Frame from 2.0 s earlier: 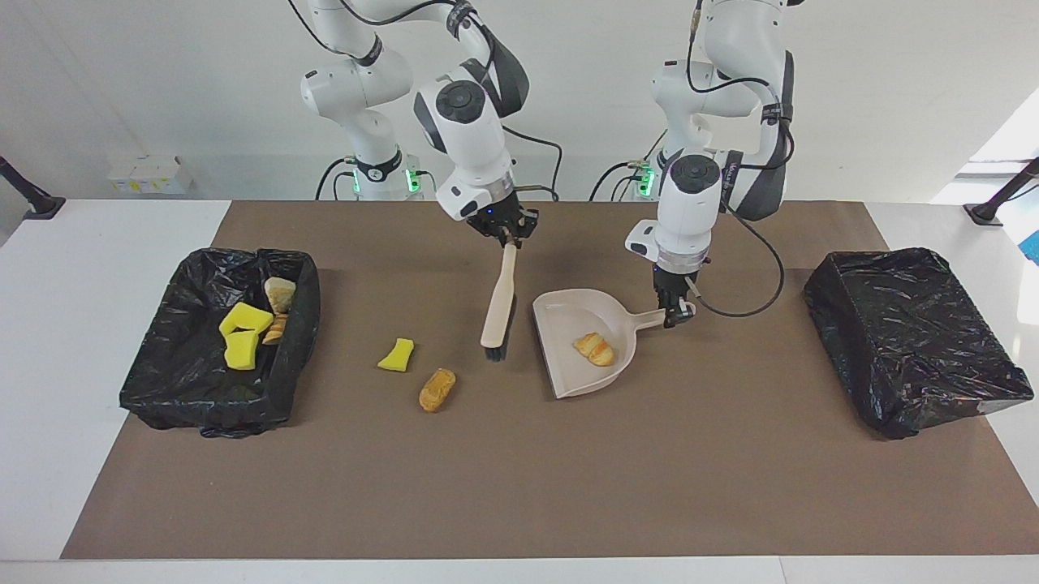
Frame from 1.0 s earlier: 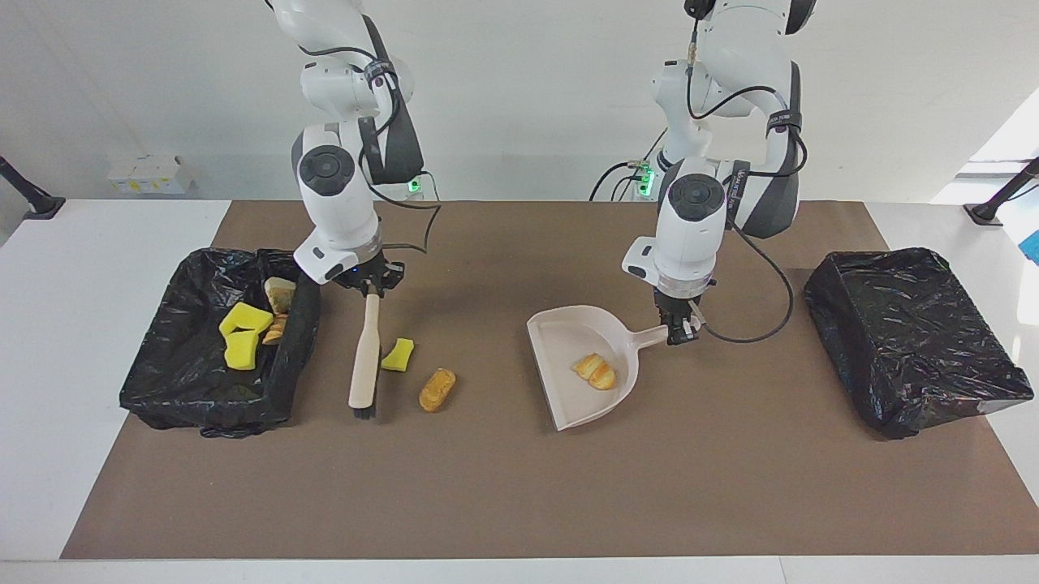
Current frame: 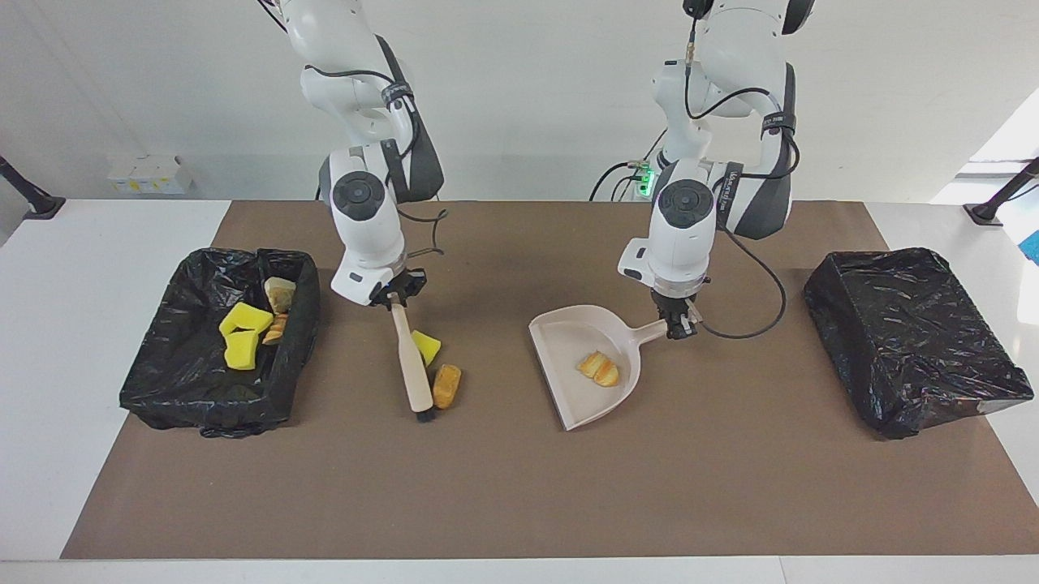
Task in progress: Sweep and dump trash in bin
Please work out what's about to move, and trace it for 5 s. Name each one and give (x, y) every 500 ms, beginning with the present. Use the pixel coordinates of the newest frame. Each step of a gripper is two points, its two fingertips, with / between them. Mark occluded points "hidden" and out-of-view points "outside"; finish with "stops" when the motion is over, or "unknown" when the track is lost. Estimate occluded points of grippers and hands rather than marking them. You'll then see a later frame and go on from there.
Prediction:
beige hand brush: (411, 360) (481, 341) (515, 326) (489, 299) (462, 285) (494, 287) (517, 281) (522, 275) (514, 262) (535, 240) (553, 232)
beige dustpan: (588, 362) (588, 352) (585, 348) (581, 345) (589, 323) (581, 311) (581, 314) (590, 324) (618, 333) (680, 323) (777, 310)
yellow sponge piece: (422, 347) (471, 327) (498, 318) (503, 315) (503, 315) (517, 315) (540, 311) (568, 317) (605, 326) (664, 315) (761, 303)
brown bread roll: (446, 384) (507, 361) (537, 351) (569, 324) (585, 299) (575, 290) (574, 291) (587, 299) (622, 304) (680, 292) (773, 280)
small striped croissant: (599, 368) (599, 357) (594, 353) (593, 349) (604, 329) (596, 316) (594, 318) (602, 330) (631, 342) (693, 333) (791, 322)
robot's left gripper: (666, 320)/(673, 333) (658, 309)/(665, 321) (648, 310)/(655, 321) (649, 311)/(656, 323) (671, 290)/(677, 302) (651, 274)/(658, 284) (646, 285)/(652, 295) (663, 304)/(670, 315) (692, 303)/(699, 315) (778, 290)/(787, 304) (870, 284)/(881, 298)
robot's right gripper: (419, 303)/(430, 300) (477, 286)/(489, 282) (524, 260)/(535, 257) (479, 244)/(491, 240) (447, 232)/(458, 230) (483, 241)/(494, 239) (523, 230)/(533, 227) (510, 235)/(522, 232) (504, 216)/(515, 214) (536, 189)/(546, 189) (548, 193)/(558, 194)

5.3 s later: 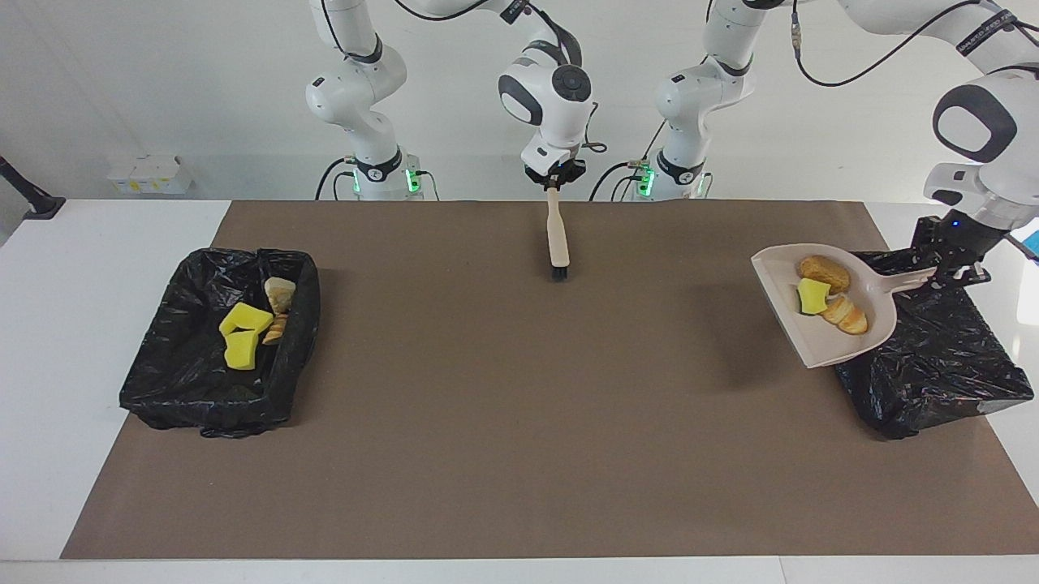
beige dustpan: (830, 302) (864, 291) (901, 288) (963, 283) (984, 280) (976, 275) (881, 306) (759, 367) (698, 400) (668, 409) (595, 386)
yellow sponge piece: (813, 295) (848, 284) (883, 286) (899, 306) (904, 313) stops
brown bread roll: (823, 273) (861, 265) (895, 267) (896, 279) (894, 286) (880, 296) stops
small striped croissant: (844, 313) (877, 304) (911, 305) (925, 326) (931, 335) stops
robot's left gripper: (912, 276)/(923, 289) (979, 275)/(988, 287) (1028, 260)/(1036, 274) outside outside outside (988, 261)/(1000, 275) (837, 325)/(847, 339) (747, 337)/(761, 347) (639, 316)/(655, 320) (584, 310)/(600, 311)
robot's right gripper: (546, 190)/(556, 189) (554, 194)/(564, 194) (549, 194)/(570, 194) (528, 201)/(570, 202) (427, 197)/(474, 200) (329, 202)/(381, 210) (283, 205)/(339, 218) (267, 199)/(322, 212) (271, 194)/(327, 204) stops

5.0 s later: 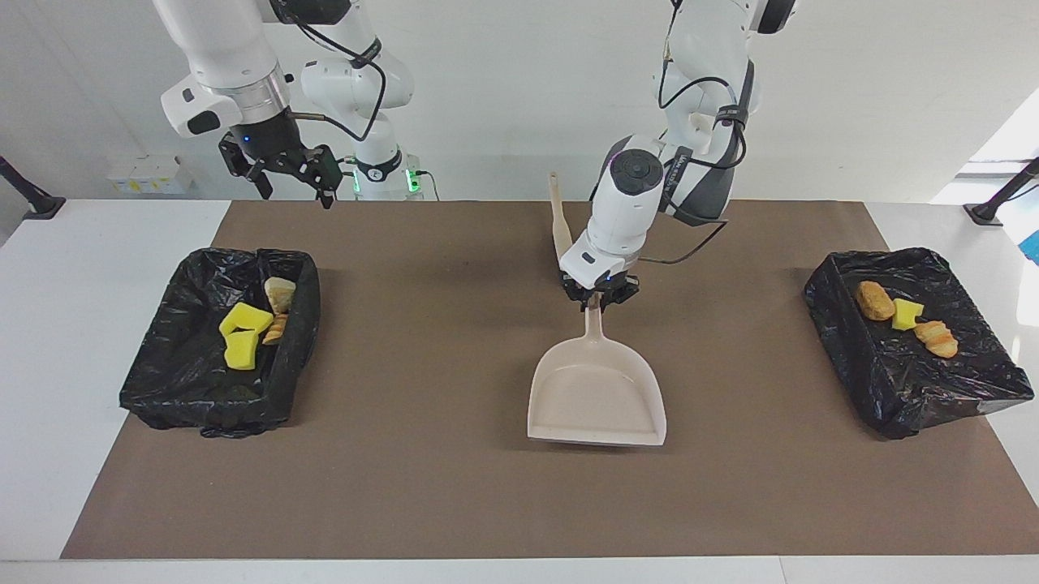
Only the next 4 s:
robot's left gripper: (585, 309)/(601, 310) (573, 314)/(587, 315) (565, 312)/(605, 312) (623, 315)/(667, 311) (717, 323)/(765, 318) (785, 279)/(839, 277) (803, 243)/(860, 244) (806, 234)/(865, 236) (809, 226)/(868, 228)

